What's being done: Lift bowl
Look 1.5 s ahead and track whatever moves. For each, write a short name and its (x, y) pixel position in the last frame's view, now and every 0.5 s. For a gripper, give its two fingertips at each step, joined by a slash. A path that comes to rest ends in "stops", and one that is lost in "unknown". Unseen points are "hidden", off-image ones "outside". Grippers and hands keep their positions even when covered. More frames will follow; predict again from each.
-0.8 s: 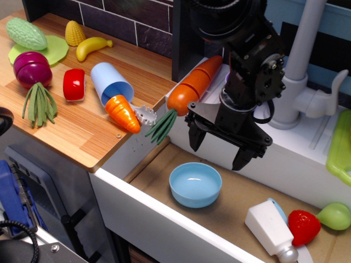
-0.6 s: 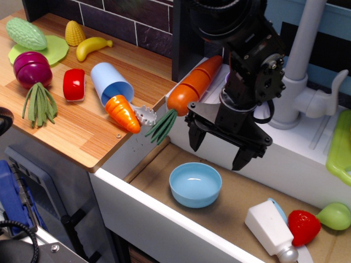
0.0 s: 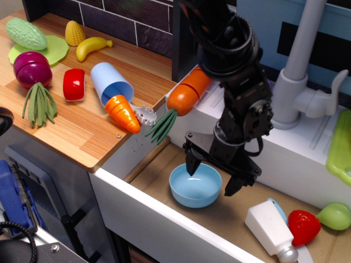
light blue bowl: (195, 185) (195, 183) (193, 170) (192, 158)
black robot gripper: (191, 175)/(228, 195) (190, 184)/(224, 203) (199, 178)/(221, 191) (207, 171)/(218, 180)

